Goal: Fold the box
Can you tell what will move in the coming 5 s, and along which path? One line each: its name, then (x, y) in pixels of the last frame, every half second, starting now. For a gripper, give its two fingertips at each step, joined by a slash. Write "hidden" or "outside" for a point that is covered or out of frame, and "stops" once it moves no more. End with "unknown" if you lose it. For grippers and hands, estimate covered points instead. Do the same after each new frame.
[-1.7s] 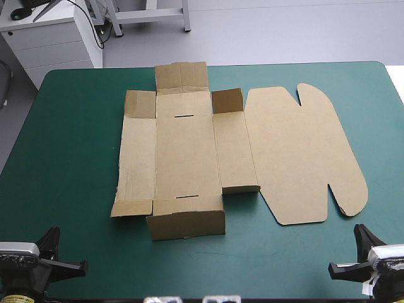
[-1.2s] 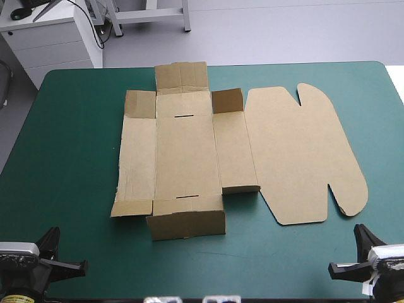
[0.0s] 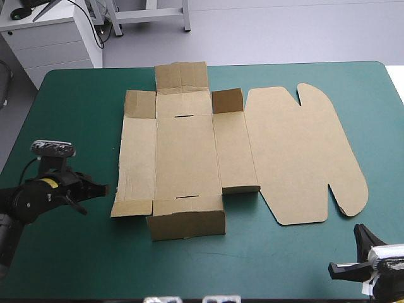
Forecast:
left gripper: (87, 176)/(90, 179) (97, 173)/(99, 178) (108, 172)/(108, 179) (122, 174)/(118, 180) (132, 175)/(127, 181) (130, 174)/(128, 179) (133, 173)/(127, 181) (143, 171)/(128, 184) (152, 171)/(135, 184) (144, 172)/(141, 175) (139, 159)/(136, 161)

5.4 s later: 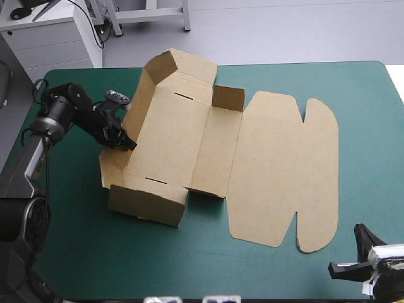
brown cardboard box: (218, 151) (209, 183) (217, 188) (227, 191) (226, 197) stops
left gripper: (134, 148)/(131, 150) (141, 113)/(138, 111) (159, 108)/(158, 105) (178, 106)/(178, 102) (178, 122)/(178, 118) stops
right gripper: (356, 225)/(362, 225) (356, 225)/(362, 225) (356, 225)/(362, 225) (356, 225)/(362, 225) (356, 224)/(362, 223) (342, 164)/(346, 162) (319, 89)/(321, 84) (302, 87)/(303, 83) (292, 104)/(291, 100) (293, 113)/(292, 110) (294, 119)/(294, 115)

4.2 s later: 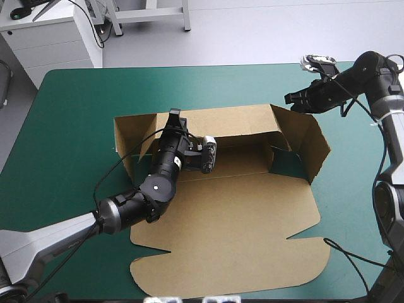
left gripper: (179, 124)/(179, 120) (179, 124)/(179, 120) (179, 124)/(179, 120) (181, 125)/(181, 120) (186, 119)/(186, 114) stops
right gripper: (292, 110)/(291, 107) (293, 116)/(293, 112) (295, 122)/(295, 118) (296, 124)/(295, 121) (296, 124)/(295, 121) (289, 136)/(288, 132) (285, 157)/(285, 153) (279, 161)/(278, 156) (265, 164)/(264, 159) (261, 152)/(260, 147) (268, 144)/(273, 142)

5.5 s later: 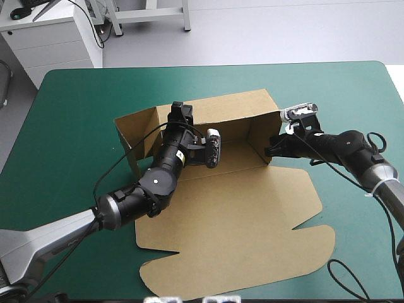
brown cardboard box: (224, 194) (227, 177) (229, 179) (232, 183) (233, 190) (233, 198) (236, 204) (241, 196) (243, 188) (241, 186) (241, 186)
left gripper: (186, 133)/(189, 107) (206, 149)/(216, 118) (188, 175)/(173, 118) (144, 186)/(99, 118) (119, 168)/(89, 119) (95, 150)/(80, 120) (75, 136)/(73, 121) (76, 136)/(73, 120) (78, 136)/(75, 120) stops
right gripper: (270, 140)/(275, 139) (275, 128)/(279, 127) (277, 130)/(281, 129) (280, 134)/(285, 133) (283, 139)/(288, 139) (287, 144)/(291, 145) (291, 148)/(296, 148) (286, 132)/(291, 132) (279, 124)/(288, 122) (273, 128)/(291, 126) (272, 127)/(291, 126)

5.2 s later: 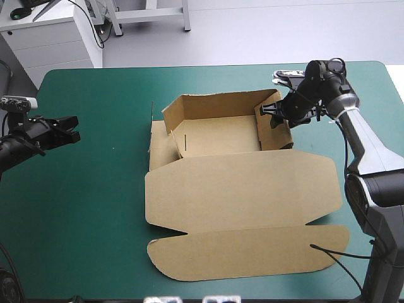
brown cardboard box: (241, 186) (241, 186) (240, 186) (237, 180) (230, 159) (233, 156) (238, 157) (239, 156) (240, 157) (243, 157) (246, 157)
left gripper: (80, 136)/(77, 120) (80, 136)/(77, 120) (80, 136)/(77, 121) (80, 137)/(77, 124) (81, 135)/(78, 127) (116, 130)/(113, 123) (155, 125)/(154, 119) (164, 119)/(163, 113) (167, 120)/(167, 114) (171, 126)/(170, 114) (175, 133)/(173, 114)
right gripper: (273, 127)/(291, 126) (276, 146)/(291, 146) (278, 147)/(286, 146) (283, 136)/(288, 135) (295, 112)/(300, 111) (291, 108)/(296, 106) (285, 106)/(290, 104) (284, 105)/(289, 104) (285, 105)/(290, 104) stops

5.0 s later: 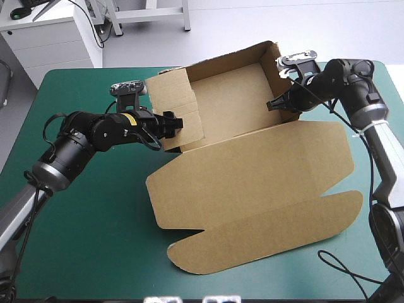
brown cardboard box: (246, 157) (242, 158) (237, 158) (232, 158) (234, 152) (237, 154) (230, 151) (227, 175) (230, 182) stops
left gripper: (175, 134)/(173, 114) (176, 133)/(173, 113) (177, 132)/(174, 113) (178, 131)/(174, 113) (169, 124)/(164, 121) (168, 126)/(163, 126) (168, 114)/(163, 114) (172, 128)/(168, 128) (177, 139)/(172, 139) (181, 133)/(171, 132) (185, 124)/(169, 122)
right gripper: (287, 107)/(292, 106) (282, 107)/(287, 106) (277, 107)/(283, 106) (273, 107)/(278, 106) (274, 103)/(279, 101) (275, 105)/(280, 104) (277, 108)/(282, 107) (271, 132)/(276, 131) (271, 140)/(276, 139) (266, 131)/(277, 129) (260, 119)/(278, 117)

